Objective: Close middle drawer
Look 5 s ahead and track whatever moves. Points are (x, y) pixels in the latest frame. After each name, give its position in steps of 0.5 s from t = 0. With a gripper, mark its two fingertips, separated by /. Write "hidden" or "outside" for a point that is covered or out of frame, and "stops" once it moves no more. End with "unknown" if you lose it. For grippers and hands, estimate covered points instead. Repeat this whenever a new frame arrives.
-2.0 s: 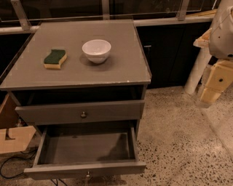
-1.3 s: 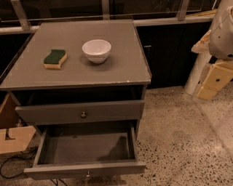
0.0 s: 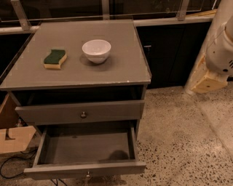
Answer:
robot gripper: (189, 84)/(187, 90) (186, 107)/(185, 113) (182, 129)/(181, 135) (179, 138)/(178, 145) (170, 160)/(169, 166) (162, 173)/(162, 179) (161, 180)/(160, 185) outside outside outside outside

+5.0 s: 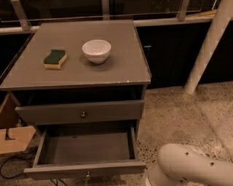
robot gripper: outside outside outside outside outside outside outside (110, 181)/(108, 184) (106, 175)/(105, 179) (103, 170)/(102, 174) (100, 166)/(98, 169)

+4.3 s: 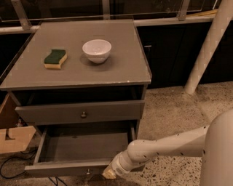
gray wooden drawer with metal knob: (87, 150) (87, 148) (87, 146) (87, 144) (87, 143) (87, 143) (87, 143) (87, 143) (87, 141) (88, 139) (88, 136)
robot gripper: (104, 172)/(103, 175) (101, 168)/(100, 171) (97, 164)/(96, 167) (95, 159)/(94, 161) (95, 156)/(94, 159) (102, 162)/(101, 165) (105, 165)/(104, 168) (104, 163)/(103, 166) (102, 160)/(101, 163) (100, 157)/(99, 159) (99, 153)/(98, 155)

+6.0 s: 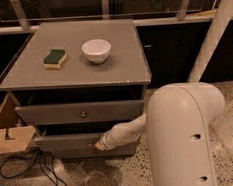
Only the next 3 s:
robot gripper: (96, 143)/(95, 146) (96, 137)/(95, 139) (96, 135)/(95, 138) (97, 136)/(96, 138) (97, 137)/(96, 139) (97, 136)/(96, 138) (103, 140)/(103, 143)

